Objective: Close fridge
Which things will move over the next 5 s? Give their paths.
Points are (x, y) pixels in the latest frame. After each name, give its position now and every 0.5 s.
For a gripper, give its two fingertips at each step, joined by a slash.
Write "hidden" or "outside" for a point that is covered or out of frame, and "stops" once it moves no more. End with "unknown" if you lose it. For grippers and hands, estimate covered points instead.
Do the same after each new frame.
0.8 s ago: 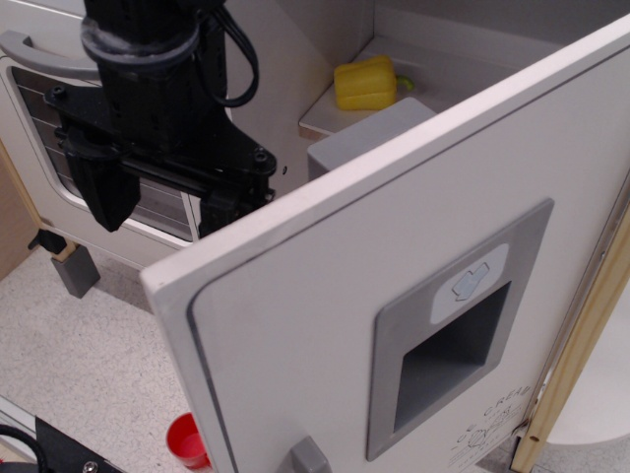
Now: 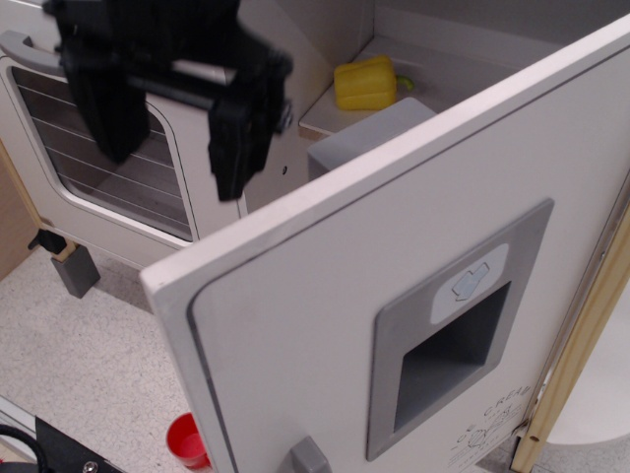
white toy fridge door: (399, 301) (399, 301) (399, 301) (395, 297) (379, 279) (361, 246) (360, 241) (359, 237) (359, 236) (366, 211) (384, 184)
black robot gripper: (120, 162)/(229, 199) (140, 162)/(251, 215) (159, 162)/(273, 232) (191, 192)/(301, 280) (190, 139)/(299, 206) (181, 107)/(288, 171) (188, 199)/(297, 273) (194, 290)/(305, 375) (208, 326)/(313, 379) (215, 269)/(314, 288) (235, 210)/(330, 217)

